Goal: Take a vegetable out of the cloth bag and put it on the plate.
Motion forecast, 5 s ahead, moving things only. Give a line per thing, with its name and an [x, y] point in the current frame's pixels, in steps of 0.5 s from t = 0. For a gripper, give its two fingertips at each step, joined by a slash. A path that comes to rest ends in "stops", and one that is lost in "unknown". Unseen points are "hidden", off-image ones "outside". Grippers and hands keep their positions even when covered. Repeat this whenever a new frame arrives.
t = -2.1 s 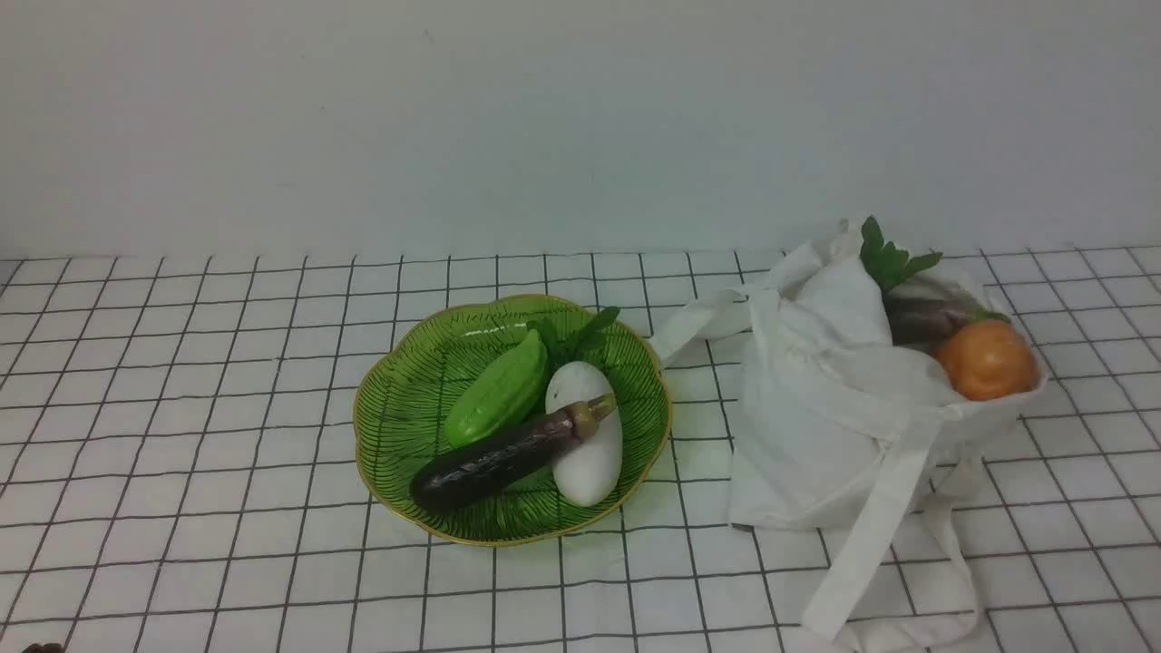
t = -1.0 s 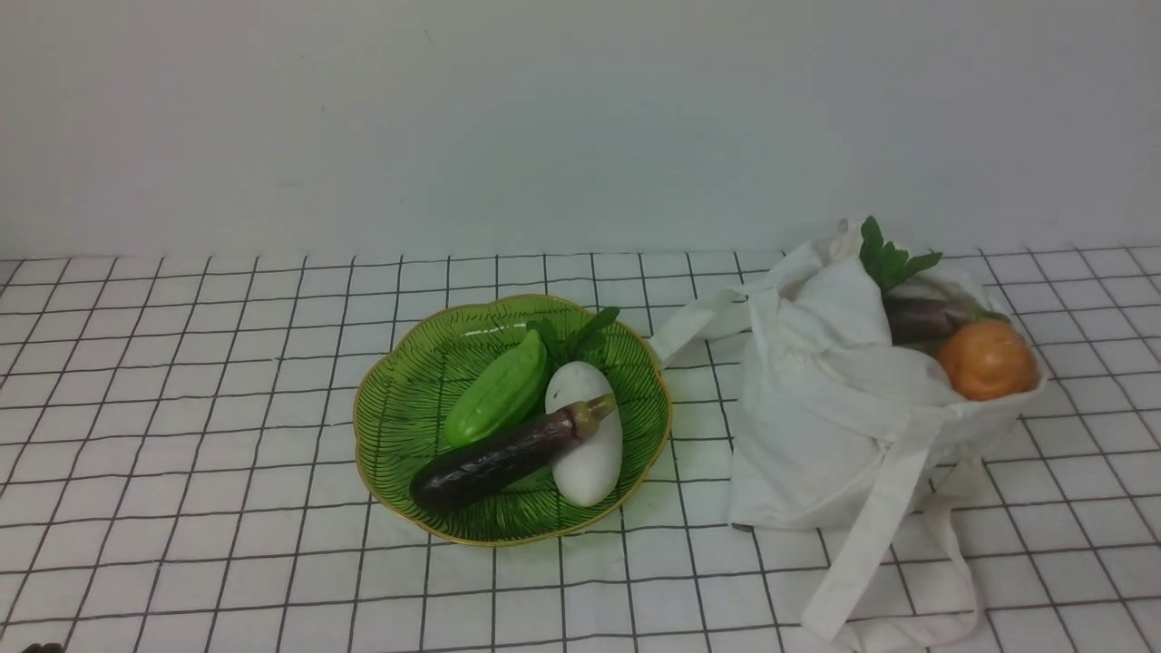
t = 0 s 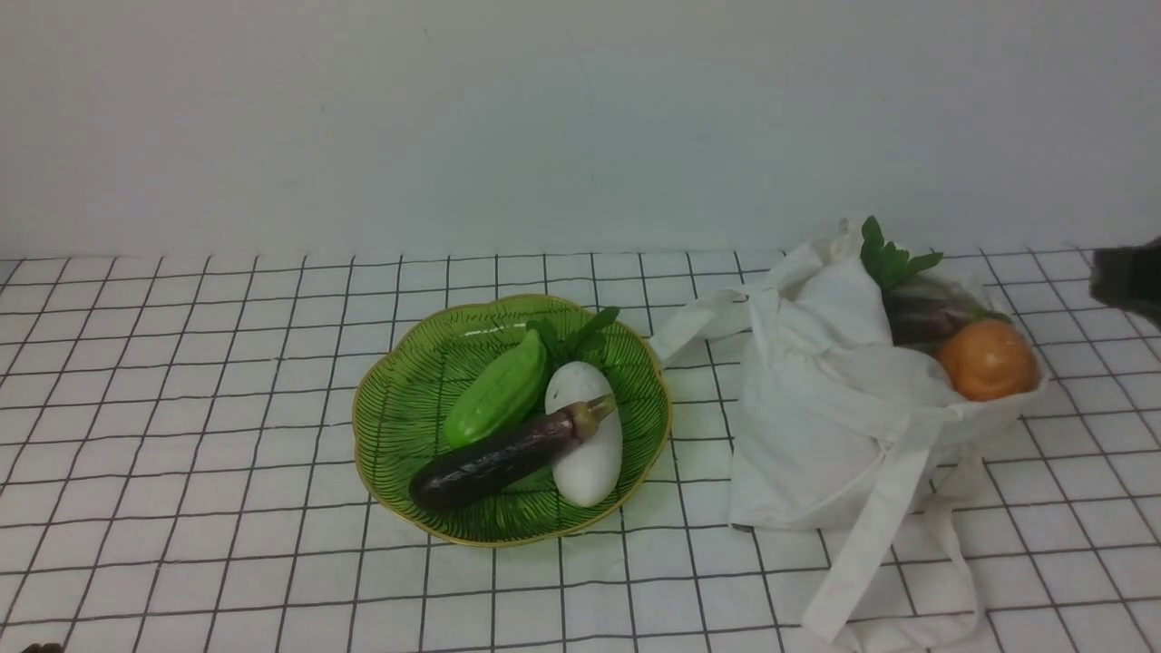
white cloth bag: [858, 403] [858, 403] [862, 403] [870, 403] [885, 405] [899, 406] [903, 405] [906, 403] stops
orange onion: [987, 361] [989, 361] [997, 355] [989, 347] [956, 333] [933, 325] [945, 334] [956, 343] [968, 352] [983, 354] [1009, 326]
vegetable with green leaves: [891, 259] [891, 259] [887, 258] [886, 259] [886, 261] [888, 263] [894, 264] [900, 264] [911, 266] [927, 268] hidden
robot's right gripper: [1120, 275]/[1129, 275] [955, 320]/[1035, 316] [951, 358]/[1021, 347] [1000, 285]/[1078, 273] [979, 236]/[1057, 236] [894, 294]/[959, 294] [885, 296]/[965, 295] [883, 304]/[961, 294] [895, 340]/[969, 314] [920, 308]/[986, 291] [936, 254]/[1008, 238]

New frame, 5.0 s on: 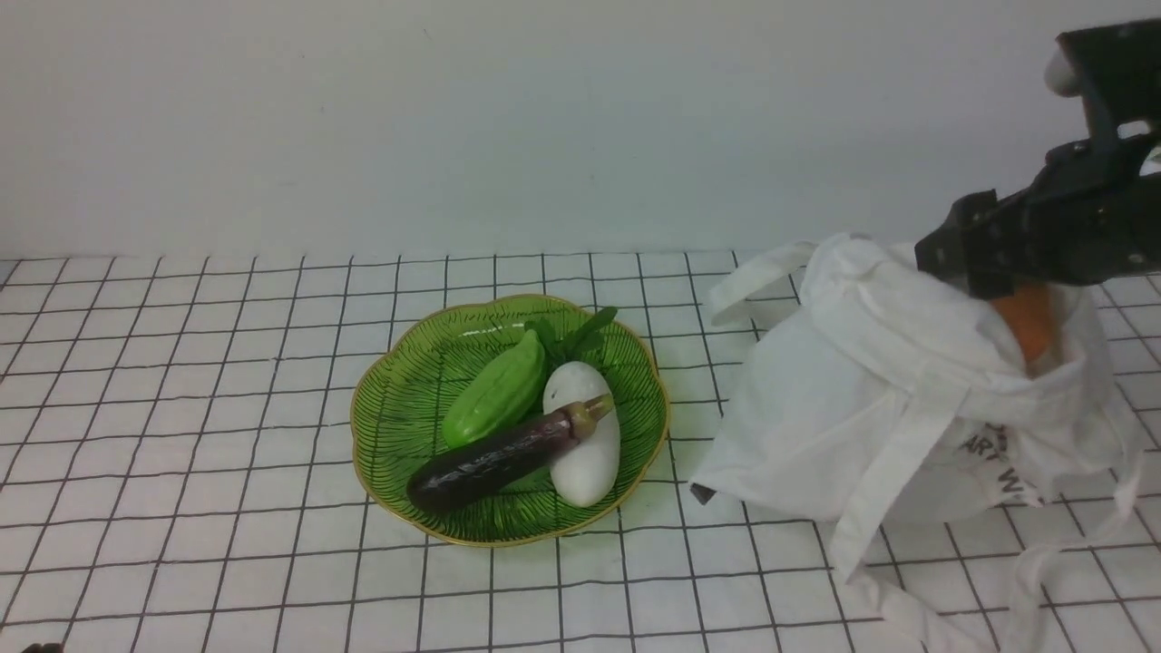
white cloth bag: [912, 397] [900, 421] [898, 424] [902, 437] [911, 430] [920, 437] [928, 439] [931, 421] [945, 425] [944, 389] [912, 444]
orange onion: [1009, 326] [956, 368] [941, 372] [947, 392] [990, 401] [1022, 435] [1045, 456] [1034, 426] hidden hidden [1027, 461]
vegetable with green leaves: hidden hidden hidden hidden hidden hidden hidden [1025, 374] hidden hidden [993, 397]
robot's right gripper: [936, 254]/[1008, 238] [891, 309]/[958, 302] [883, 316]/[956, 312] [889, 345]/[960, 337] [945, 325]/[946, 325] [1017, 306]/[1018, 306] [1012, 388]/[1013, 388] [980, 311]/[981, 311] [1052, 331]/[1053, 331] [994, 257]/[995, 257] [923, 361]/[986, 344]

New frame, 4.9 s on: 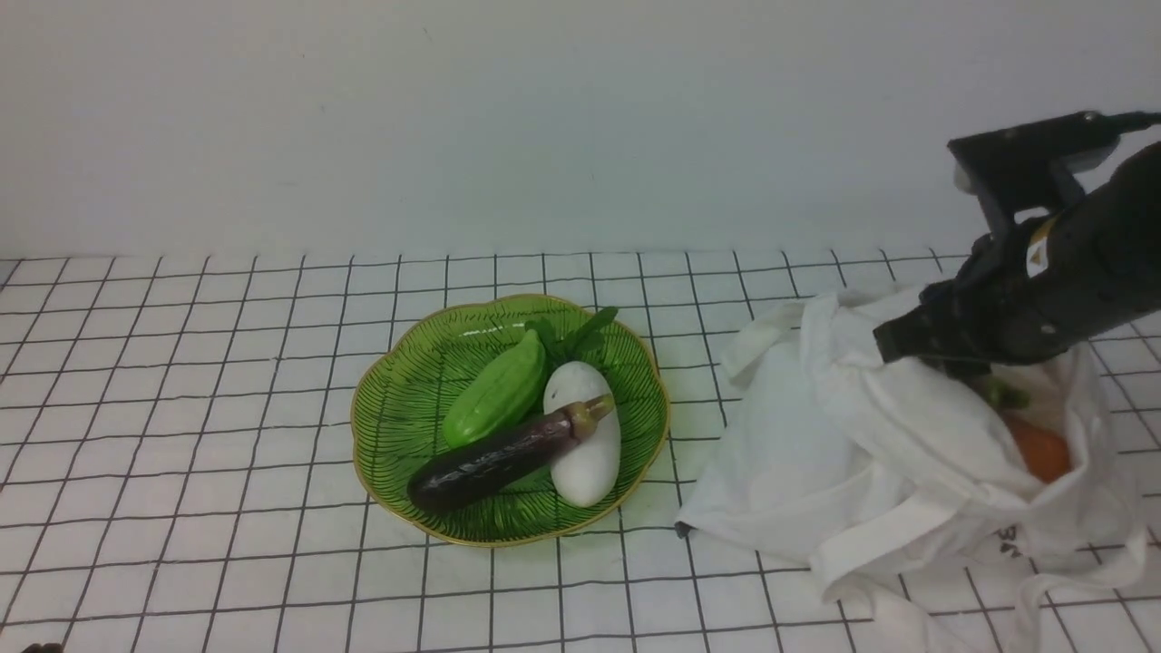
orange onion: [1023, 455] [1036, 477] stops
robot's right gripper: [925, 349]/[960, 339] [977, 383]/[1068, 364] [1006, 273]/[1100, 262] [969, 358]/[1048, 361] [945, 388]/[989, 391] [1053, 278]/[1053, 278] [980, 404]/[1031, 402] [946, 420]/[1010, 421] [1023, 366]/[1023, 366] [1026, 365]/[1033, 364] [976, 399]/[1029, 389]

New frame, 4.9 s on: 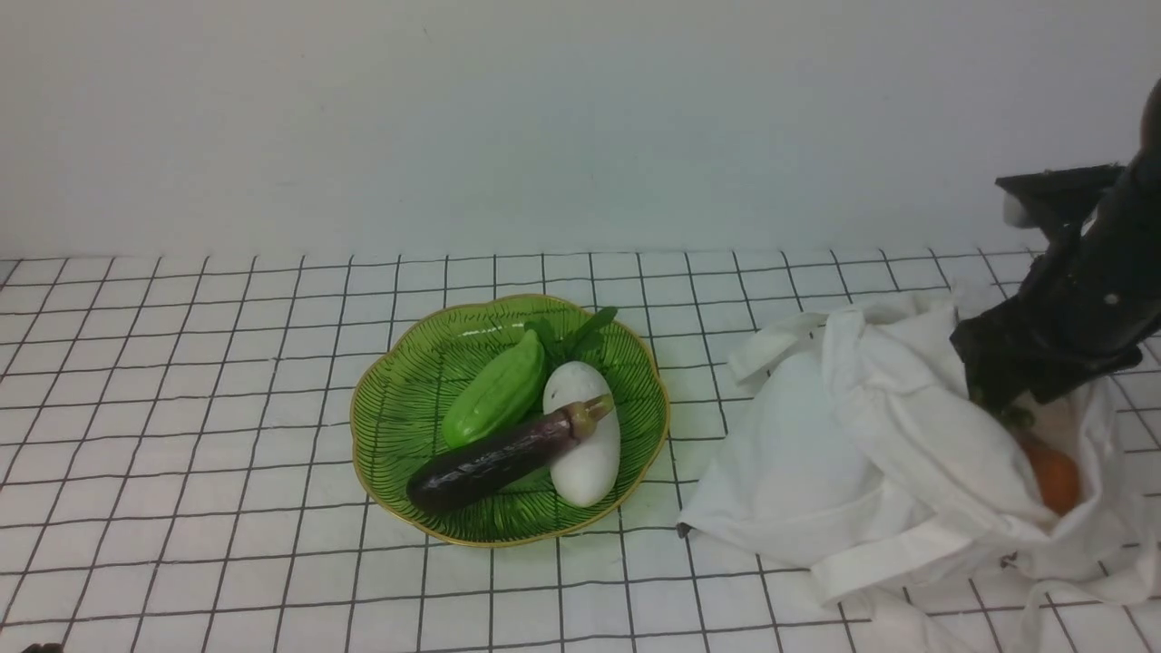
purple eggplant with green stem: hidden hidden hidden [978, 359] [961, 386] [955, 401] [957, 408] [964, 414] [994, 414] [1027, 404] [996, 311]
orange onion: [1034, 479] [1026, 485] [1022, 486] [1021, 484] [1020, 484] [1019, 489] [1019, 496] [1020, 504] [1021, 510] stops
robot's right gripper: [985, 399]/[1032, 391] [961, 426]/[993, 420] [1006, 385]/[1031, 382] [1101, 292]/[1126, 288] [1049, 368]/[1068, 365] [954, 449]/[993, 437] [971, 405]/[1028, 397] [948, 454]/[997, 444] [998, 387]/[1035, 381] [1078, 428]/[1118, 420] outside

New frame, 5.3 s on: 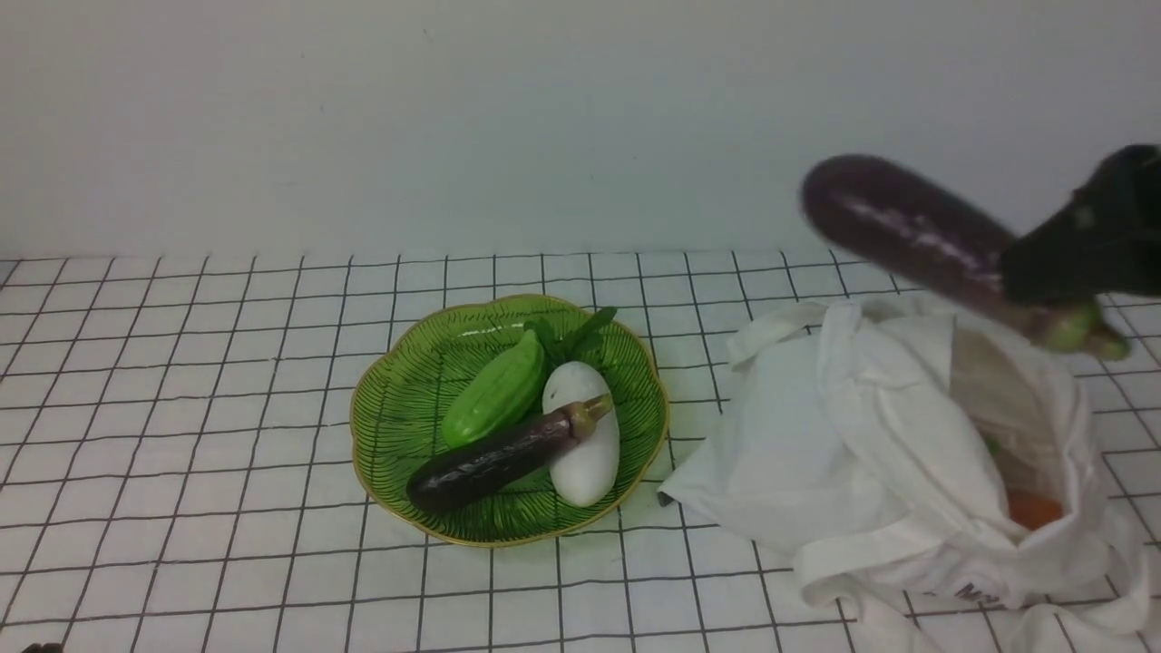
purple eggplant with green stem: [941, 245] [537, 401] [507, 386] [477, 370] [459, 361] stops
robot's right gripper: [1008, 272]/[1045, 268] [596, 408]/[625, 396] [513, 367]/[547, 357] [507, 287]/[583, 259] [855, 127]/[855, 127] outside outside outside outside outside outside

